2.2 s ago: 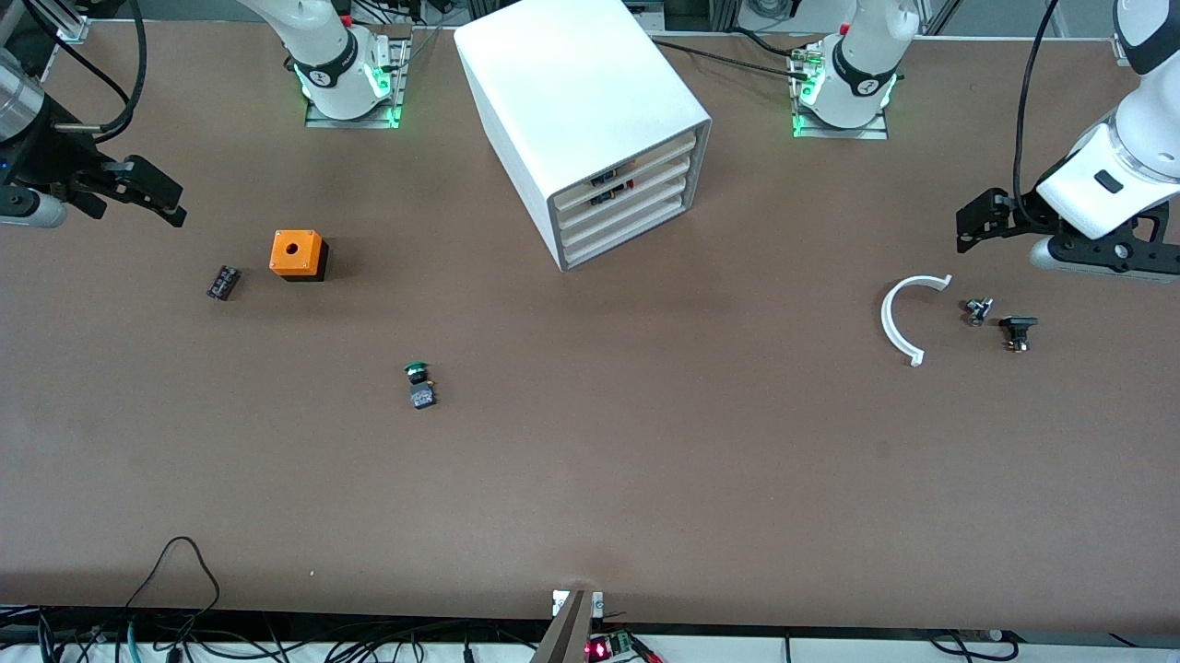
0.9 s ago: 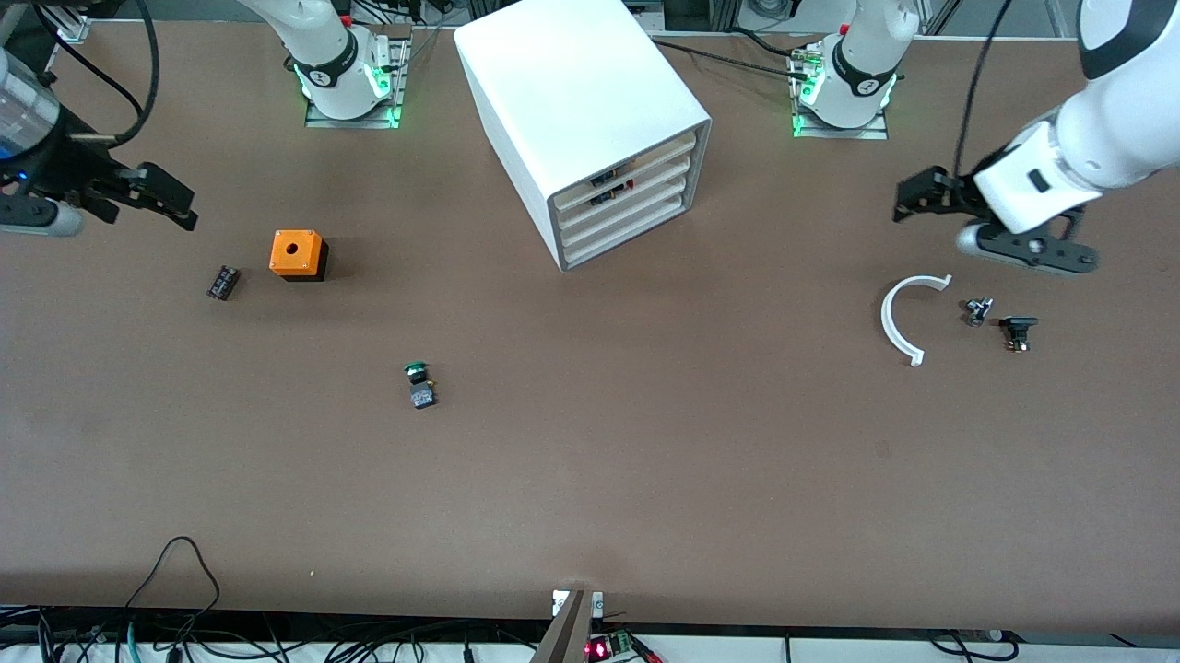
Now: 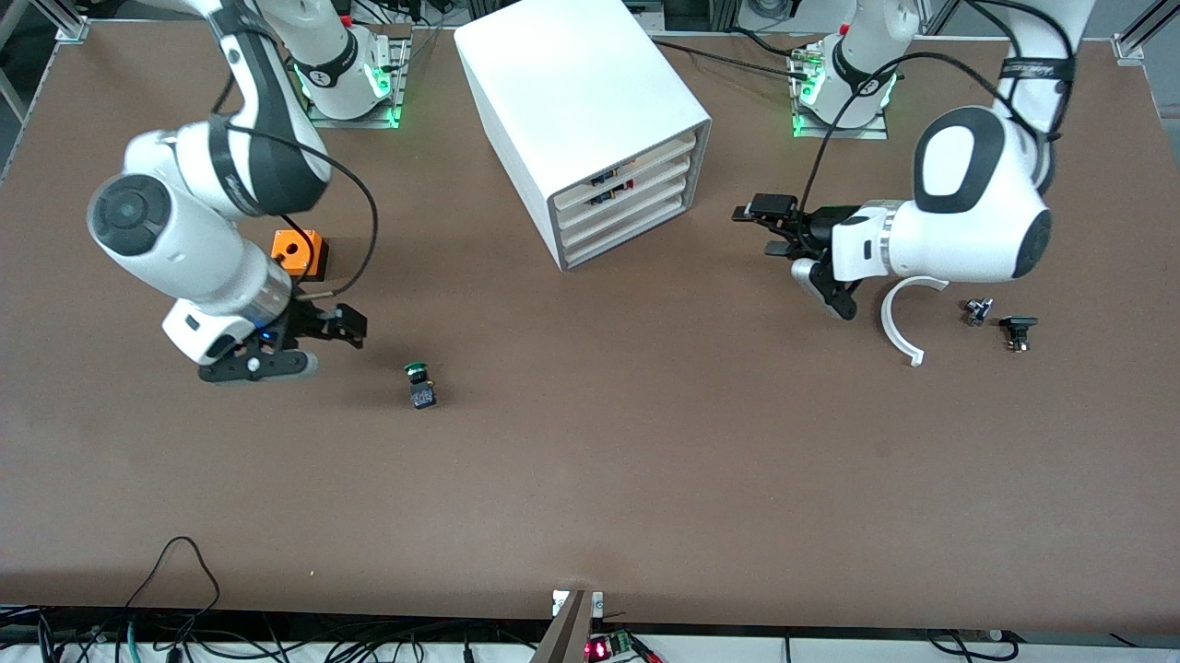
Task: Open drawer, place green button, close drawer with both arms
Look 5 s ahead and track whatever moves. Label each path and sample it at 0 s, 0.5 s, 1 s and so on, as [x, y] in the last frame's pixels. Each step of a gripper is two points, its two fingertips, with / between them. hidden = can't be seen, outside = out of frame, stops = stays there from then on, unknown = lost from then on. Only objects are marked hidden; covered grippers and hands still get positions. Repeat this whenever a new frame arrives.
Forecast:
green button: [420, 385] [420, 385] [420, 385] [420, 385] [420, 385] [420, 383] [423, 371] [486, 352] [554, 324] [622, 293] [652, 283]
white drawer: [599, 169] [599, 169] [599, 169] [599, 169] [599, 169] [600, 170] [605, 179] [632, 226] [639, 236] stops
robot's left gripper: [736, 215]/[765, 246] [701, 221]/[718, 252] [684, 218]/[694, 245] [666, 210]/[672, 234] [651, 199]/[654, 212] [643, 194]/[644, 201] [648, 205]/[649, 209] [678, 257]/[679, 261] [687, 277]/[690, 286] [727, 277]/[737, 299] [803, 284]/[834, 305]
robot's right gripper: [294, 348]/[354, 343] [359, 391]/[413, 380] [384, 410]/[434, 397] [395, 414]/[435, 404] [409, 413]/[429, 408] [408, 416]/[428, 410] [403, 398]/[424, 399] [457, 375]/[477, 384] [521, 349]/[538, 364] [592, 303]/[606, 319] [626, 292]/[637, 309]

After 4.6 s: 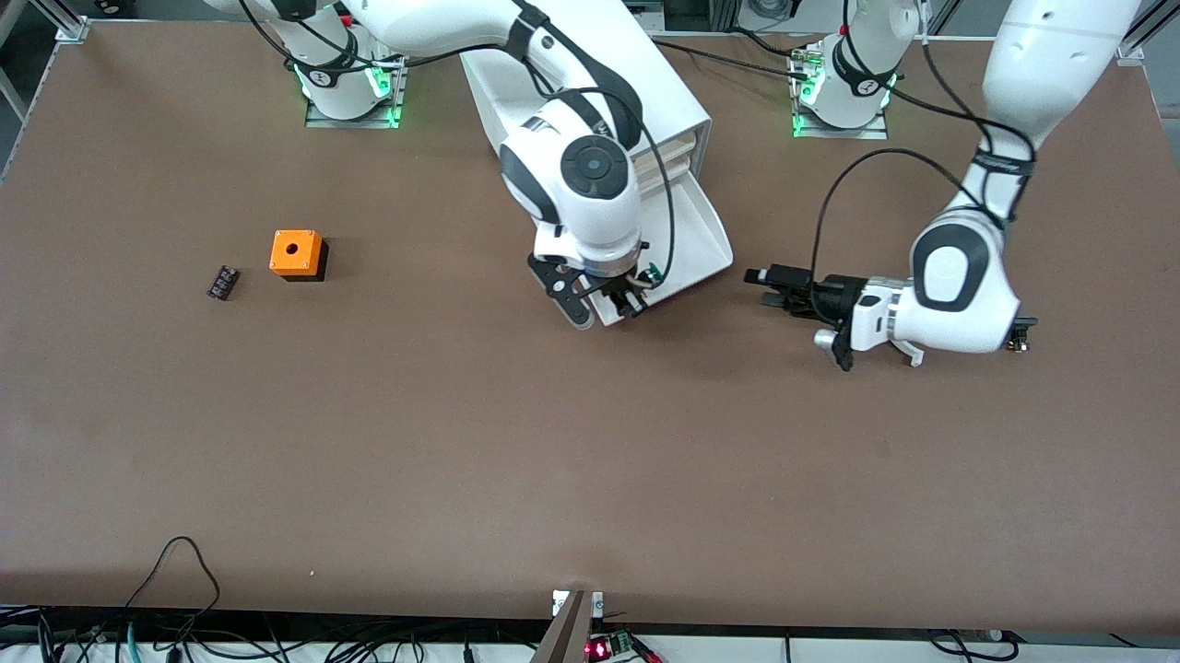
green button: [640, 284] [657, 282] [665, 276] [666, 277] [666, 278] [666, 278] [666, 278] [662, 273] [650, 252] hidden hidden
white drawer: [642, 239] [642, 239] [642, 239] [642, 239] [642, 239] [642, 239] [642, 239] [638, 235] [626, 213] [613, 193] [604, 177]
robot's left gripper: [745, 277]/[760, 298] [816, 291]/[852, 310] [819, 295]/[861, 310] [818, 296]/[860, 309] [802, 304]/[852, 309] [718, 330]/[768, 318] [679, 336]/[724, 320] [659, 314]/[702, 297] [639, 287]/[682, 271] [618, 258]/[661, 243] [604, 238]/[647, 223]
robot's right gripper: [608, 295]/[621, 311] [628, 293]/[639, 310] [637, 284]/[648, 300] [629, 275]/[654, 310] [597, 317]/[626, 358] [518, 362]/[562, 395] [405, 399]/[459, 418] [290, 407]/[348, 415] [212, 377]/[273, 381] [174, 319]/[237, 322] [143, 261]/[209, 263]

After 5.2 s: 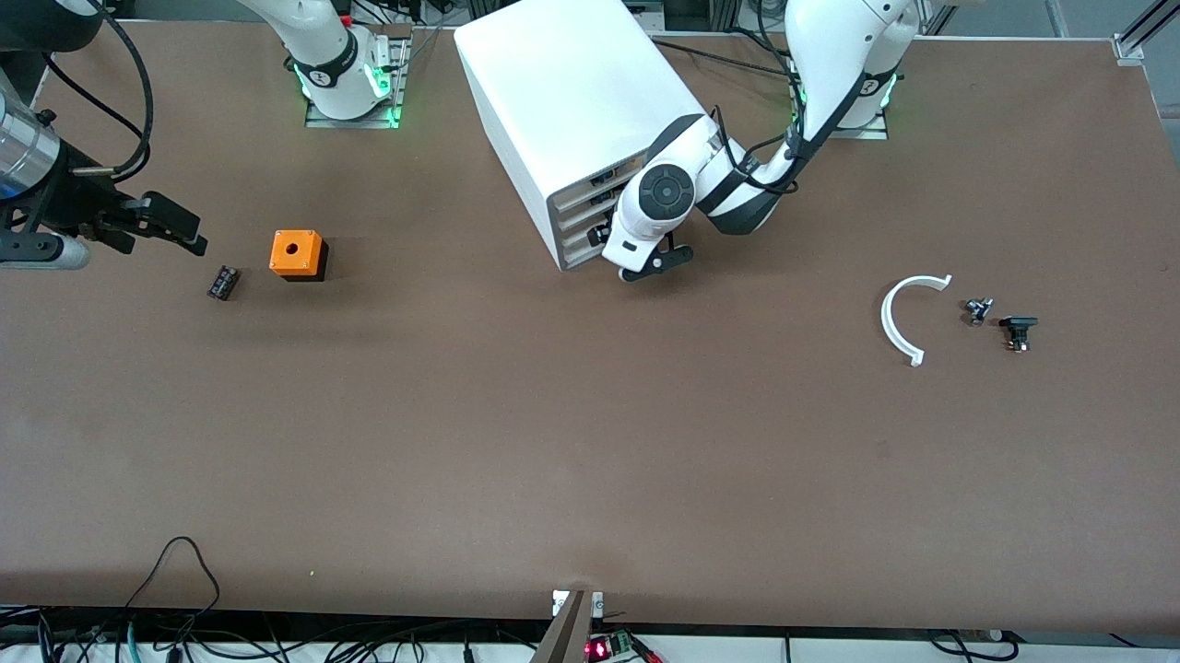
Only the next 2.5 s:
robot's left gripper: [602, 237]/[645, 221] [618, 244]/[664, 227] [692, 265]/[747, 255] [838, 282]/[901, 290] [979, 236]/[1055, 249] [970, 233]/[1044, 246]
robot's right gripper: [134, 248]/[201, 250] [132, 247]/[199, 249] [131, 244]/[201, 245] [116, 238]/[191, 238] [103, 237]/[179, 236] [100, 237]/[177, 236]

